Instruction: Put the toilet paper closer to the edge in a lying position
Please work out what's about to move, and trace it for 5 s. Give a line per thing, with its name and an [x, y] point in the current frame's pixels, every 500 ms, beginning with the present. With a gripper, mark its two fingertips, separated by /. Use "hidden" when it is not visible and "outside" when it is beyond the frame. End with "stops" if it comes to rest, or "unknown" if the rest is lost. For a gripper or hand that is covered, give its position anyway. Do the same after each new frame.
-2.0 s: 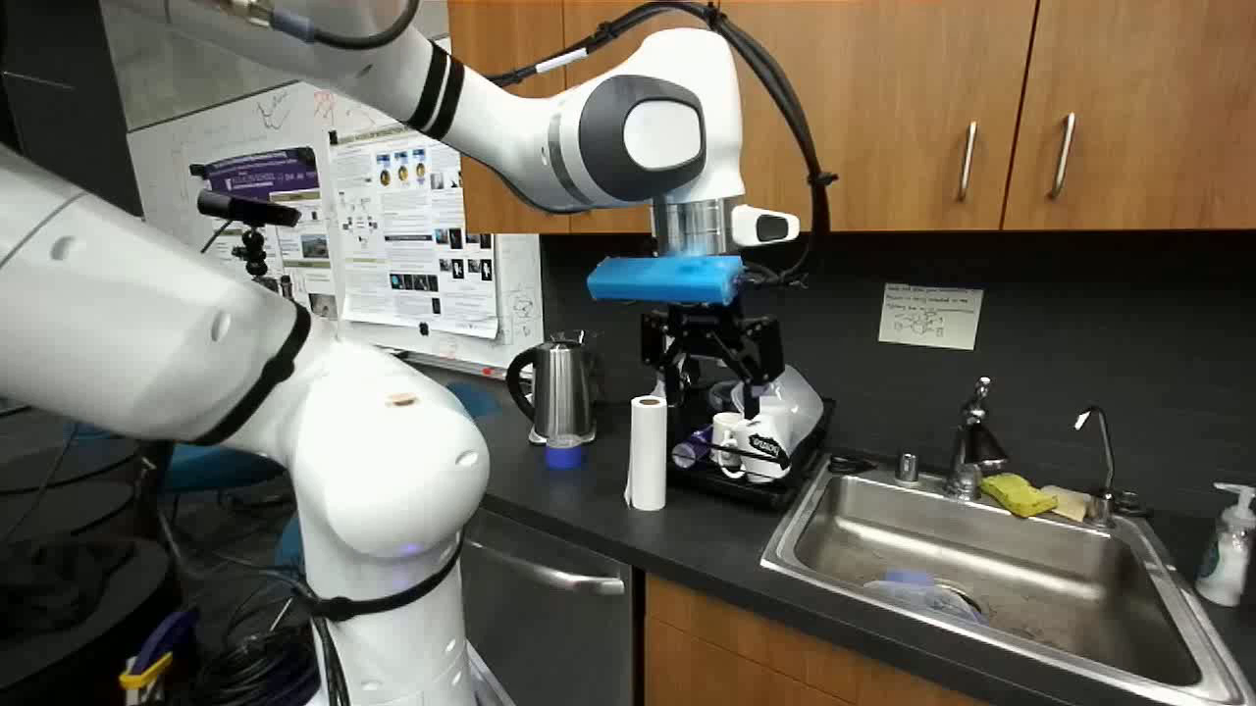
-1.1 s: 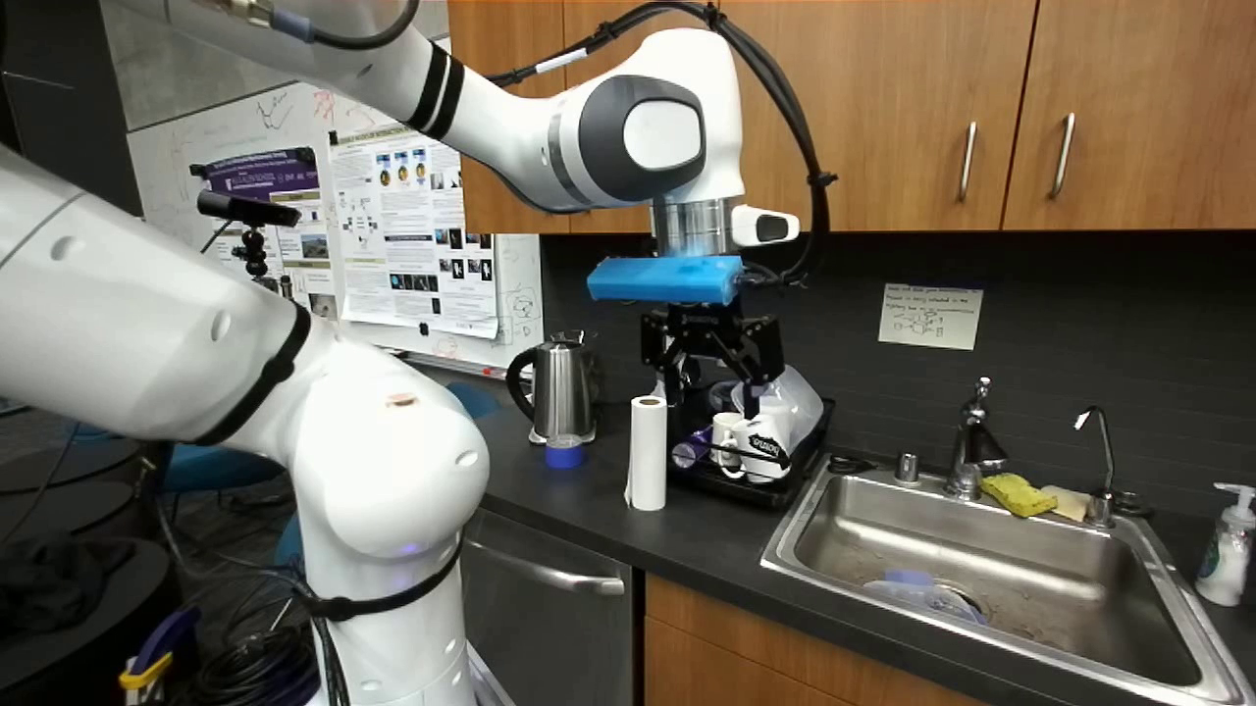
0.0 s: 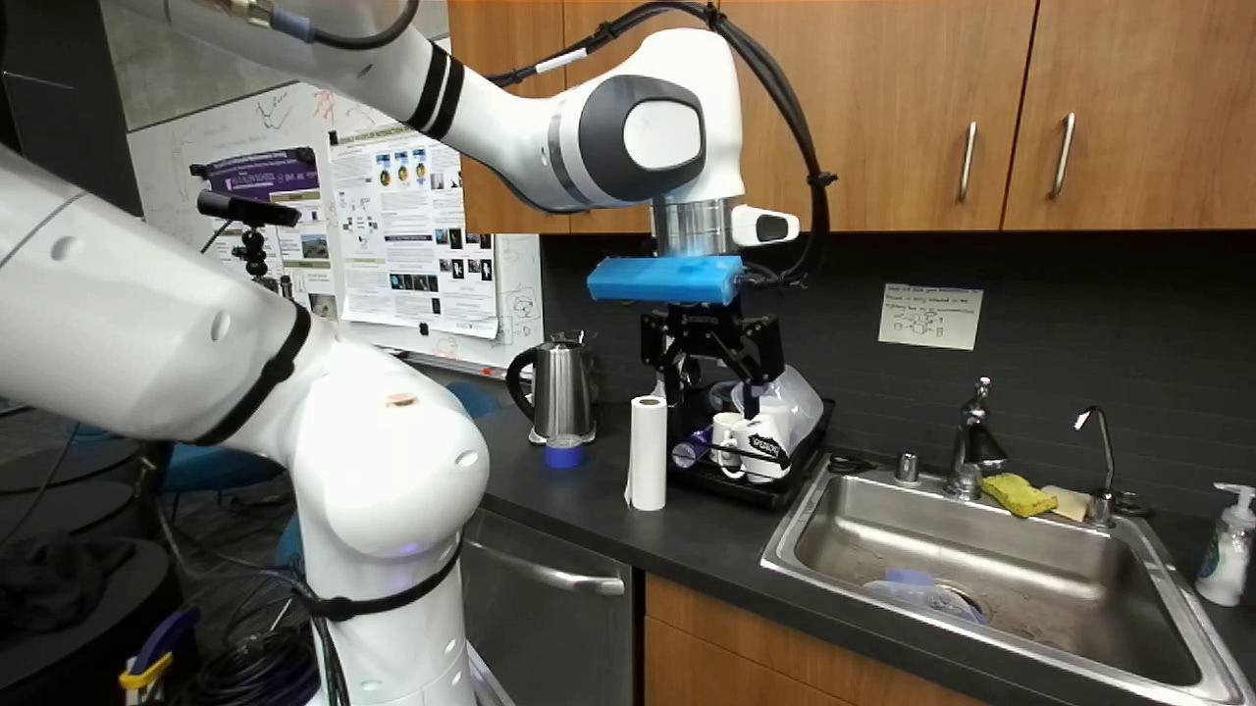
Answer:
gripper: [751, 419]/[679, 406] [751, 419]/[679, 406] [776, 415]/[701, 401] [772, 376]/[698, 372] [756, 357]/[684, 360] [701, 315]/[640, 324] [687, 319]/[629, 328] [690, 321]/[633, 329] [677, 326]/[623, 333] [665, 340]/[614, 345] [670, 348]/[622, 353]

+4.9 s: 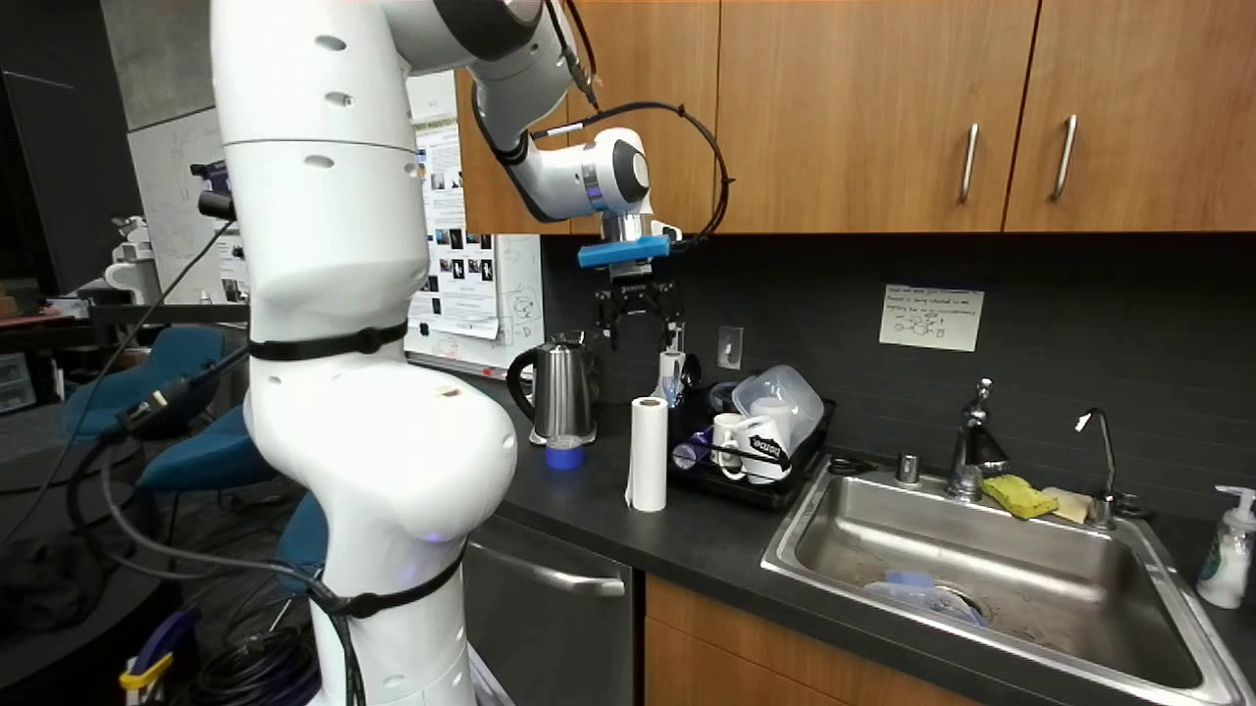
gripper: [668, 346]/[619, 351] [673, 350]/[626, 355] [680, 353]/[633, 357] [689, 358]/[643, 362] [689, 360]/[642, 364] [689, 363]/[642, 366] [693, 367]/[648, 369] [696, 381]/[651, 382] [711, 389]/[666, 390] [704, 392]/[660, 393] [697, 403]/[652, 405]

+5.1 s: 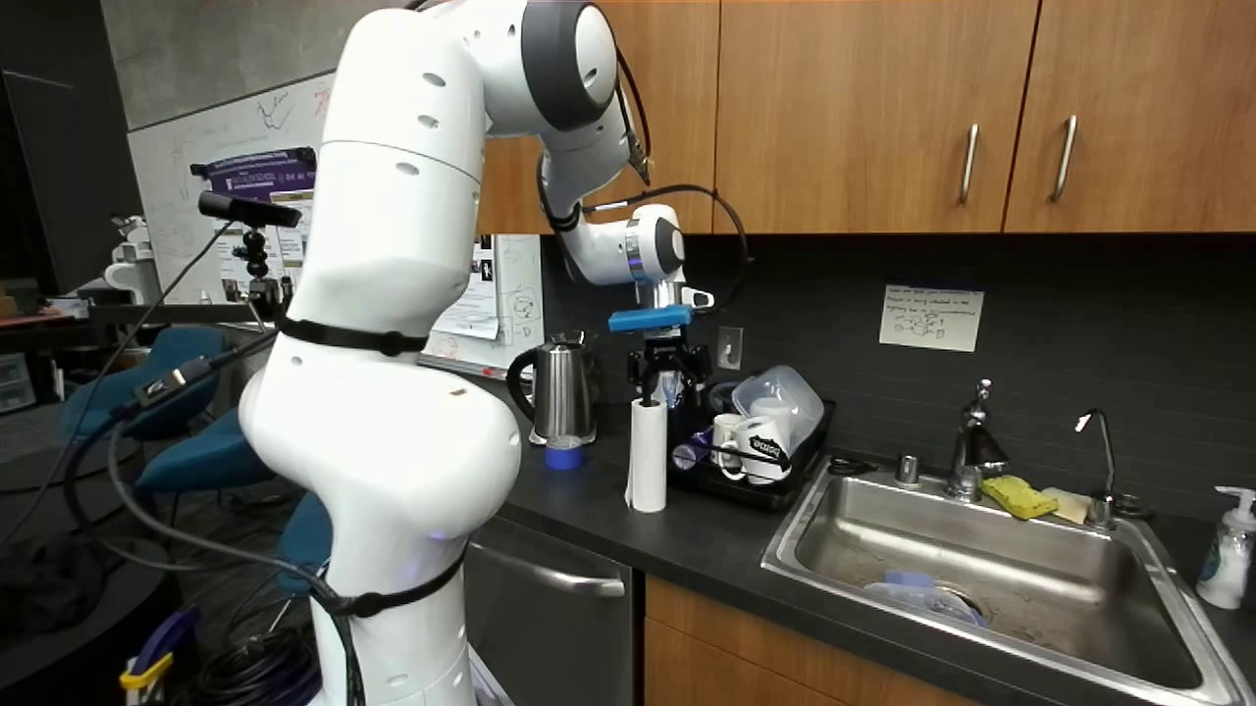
gripper: [696, 405]/[651, 407] [696, 402]/[651, 405] [692, 396]/[648, 400] [693, 396]/[649, 400] [694, 397]/[650, 401] [694, 397]/[650, 401] [694, 400]/[649, 404] [692, 409]/[648, 412] [682, 402]/[639, 409] [669, 396]/[627, 408] [669, 395]/[627, 408]

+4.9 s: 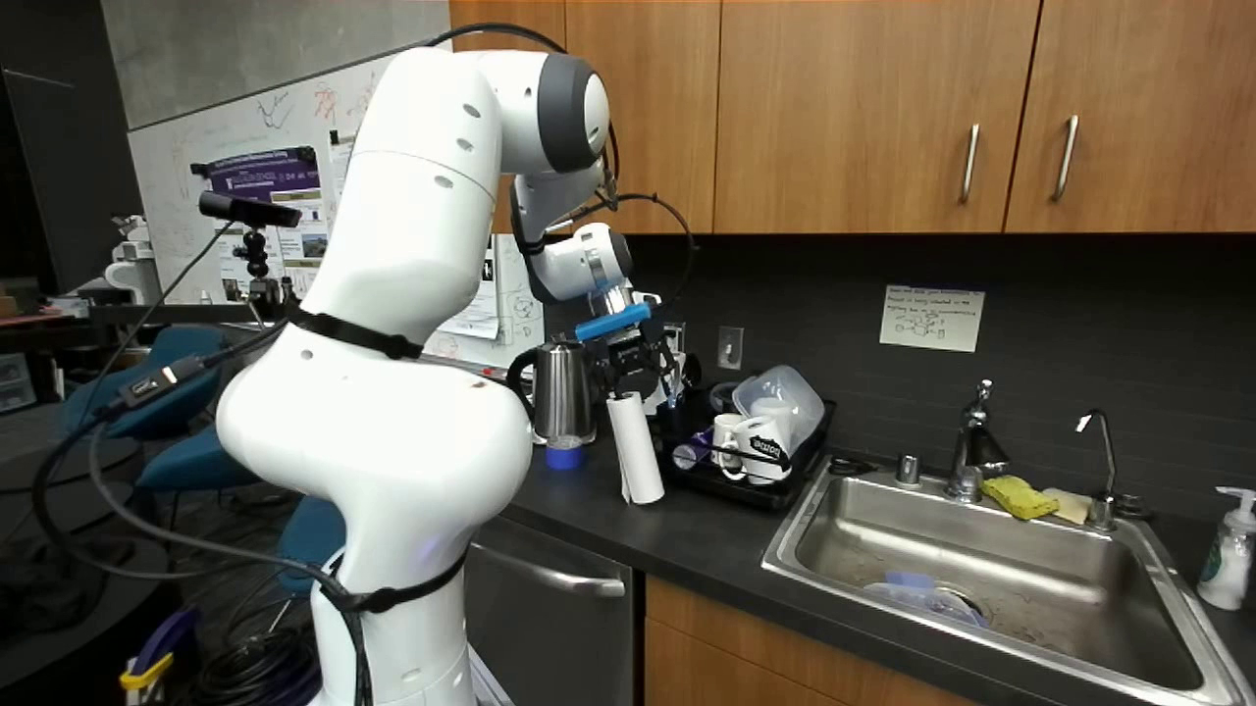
white paper roll: [634, 447] [639, 449] [644, 451] [638, 449] [621, 447] [609, 451] [604, 462] [600, 473] stops
gripper: [668, 395]/[627, 408] [665, 398]/[636, 407] [662, 406]/[652, 409] [650, 402]/[640, 405] [618, 396]/[609, 399] [592, 401]/[584, 404] [576, 409]/[568, 412] [583, 406]/[562, 415] [591, 396]/[557, 411] [596, 386]/[561, 393] [613, 385]/[578, 387]

